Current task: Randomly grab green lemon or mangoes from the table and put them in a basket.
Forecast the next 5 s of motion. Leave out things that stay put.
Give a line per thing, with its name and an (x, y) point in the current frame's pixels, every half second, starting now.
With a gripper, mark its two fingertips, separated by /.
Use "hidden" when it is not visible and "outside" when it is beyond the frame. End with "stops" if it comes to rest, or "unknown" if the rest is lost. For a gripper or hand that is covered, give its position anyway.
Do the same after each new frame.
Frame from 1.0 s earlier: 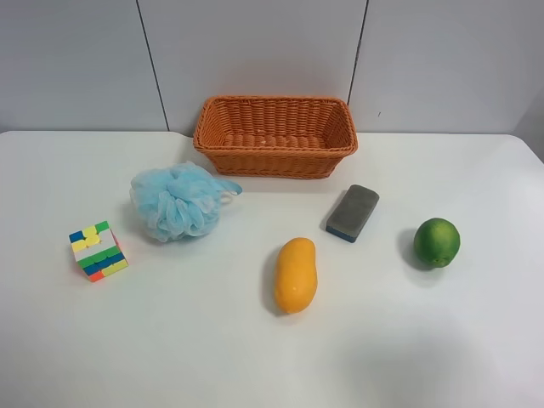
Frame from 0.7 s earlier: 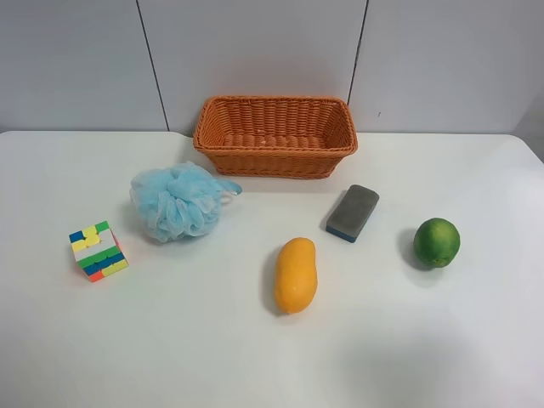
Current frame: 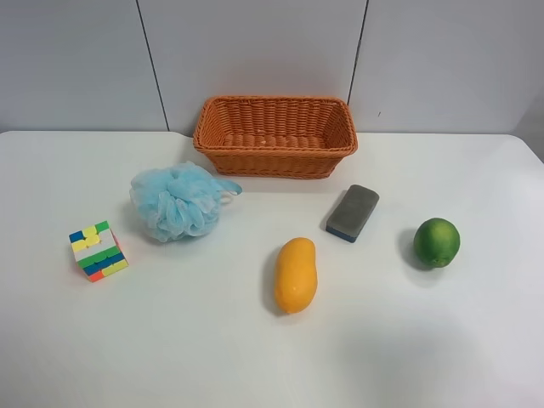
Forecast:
green lemon: (437, 243) (437, 243) (437, 243) (437, 243) (437, 243) (438, 243) (445, 236) (456, 206) (467, 120) (392, 68) (338, 96)
black robot gripper: outside outside (480, 241)/(542, 236) (431, 235)/(498, 230) (413, 255)/(475, 251) (412, 261)/(469, 257) (422, 253)/(465, 250) (429, 224)/(474, 220) (435, 140)/(484, 139) (364, 88)/(409, 81) (318, 110)/(352, 104)

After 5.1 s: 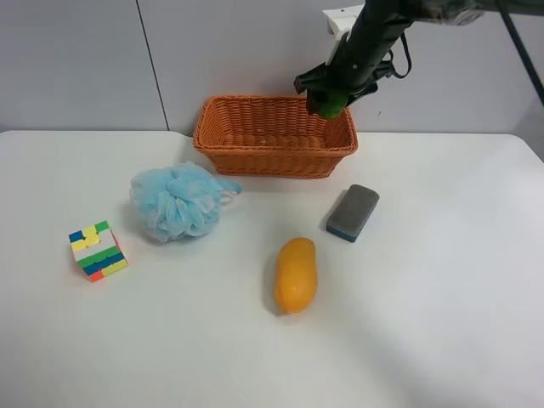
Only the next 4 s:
green lemon: (329, 100) (319, 120) (317, 131) (314, 135) (311, 141) (310, 148) stops
black robot gripper: (310, 114)/(343, 108) (301, 131)/(333, 127) (292, 134)/(339, 125) (302, 120)/(354, 109) (319, 94)/(378, 82) (379, 64)/(447, 53) (488, 130)/(542, 117) outside outside

